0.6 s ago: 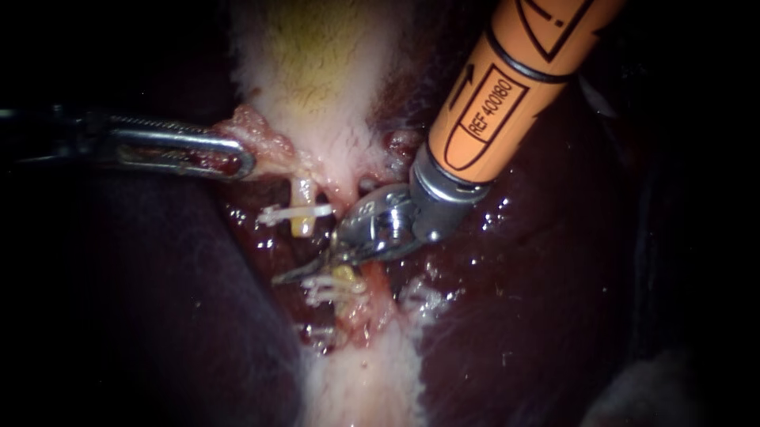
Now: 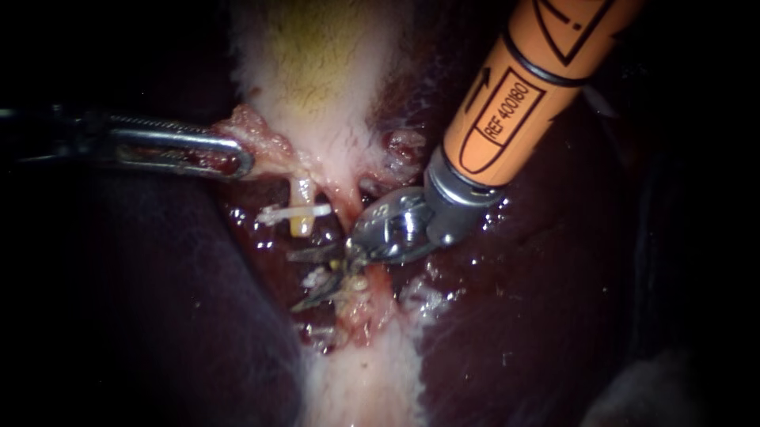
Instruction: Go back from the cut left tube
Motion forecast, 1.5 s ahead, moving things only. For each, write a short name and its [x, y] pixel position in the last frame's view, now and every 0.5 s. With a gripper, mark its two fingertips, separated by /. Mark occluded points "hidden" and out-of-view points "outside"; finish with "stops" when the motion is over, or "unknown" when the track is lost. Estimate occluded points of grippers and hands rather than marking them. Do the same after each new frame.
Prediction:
left gripper: [253, 163]/[242, 145] [252, 158]/[241, 141] [252, 156]/[241, 139] [272, 161]/[261, 143]
right gripper: [286, 257]/[292, 311] [344, 247]/[350, 307] [437, 223]/[440, 288] [469, 216]/[471, 282]

